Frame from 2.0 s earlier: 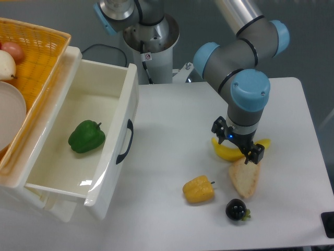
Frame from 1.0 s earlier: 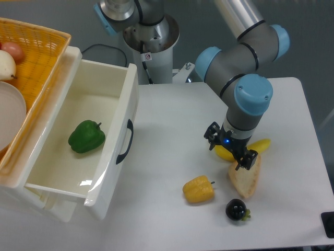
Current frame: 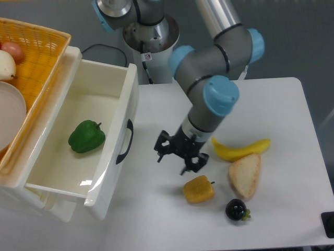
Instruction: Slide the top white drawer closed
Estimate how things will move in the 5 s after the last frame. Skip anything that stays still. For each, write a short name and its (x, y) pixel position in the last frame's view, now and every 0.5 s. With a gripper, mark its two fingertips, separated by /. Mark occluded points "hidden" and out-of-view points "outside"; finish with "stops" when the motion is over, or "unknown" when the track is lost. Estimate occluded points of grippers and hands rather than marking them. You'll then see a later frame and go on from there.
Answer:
top white drawer: (86, 136) (86, 136) (86, 136) (86, 136) (86, 136) (86, 136) (84, 136) (81, 135) (78, 134) (73, 133) (68, 132)
green bell pepper: (87, 136) (87, 136) (87, 136) (87, 136) (87, 136) (87, 136) (85, 136) (82, 135) (78, 134) (72, 132) (66, 131)
gripper: (179, 173)/(158, 161) (158, 165)/(148, 158) (154, 162)/(144, 156) (146, 150)/(143, 148) (141, 149)/(141, 149) (137, 148)/(137, 148) (133, 145)/(133, 145) (130, 143)/(130, 143) (125, 141)/(125, 141) (119, 139)/(119, 139) (112, 138)/(112, 138)

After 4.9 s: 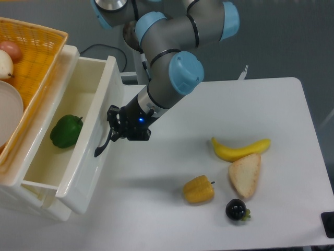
top white drawer: (69, 132) (65, 131) (62, 131) (59, 130) (55, 130) (51, 129) (47, 128) (43, 127) stops
green bell pepper: (67, 131) (62, 131) (59, 130) (55, 130) (51, 129) (47, 128) hidden hidden hidden hidden hidden
gripper: (114, 138)/(114, 138) (108, 137)/(108, 137) (107, 138)/(107, 138) (102, 136)/(102, 136) (97, 134)/(97, 134) (91, 133)/(91, 133) (84, 133)/(84, 133) (80, 132)/(80, 132) (77, 132)/(77, 132) (111, 147)/(102, 141) (197, 157)/(171, 144)

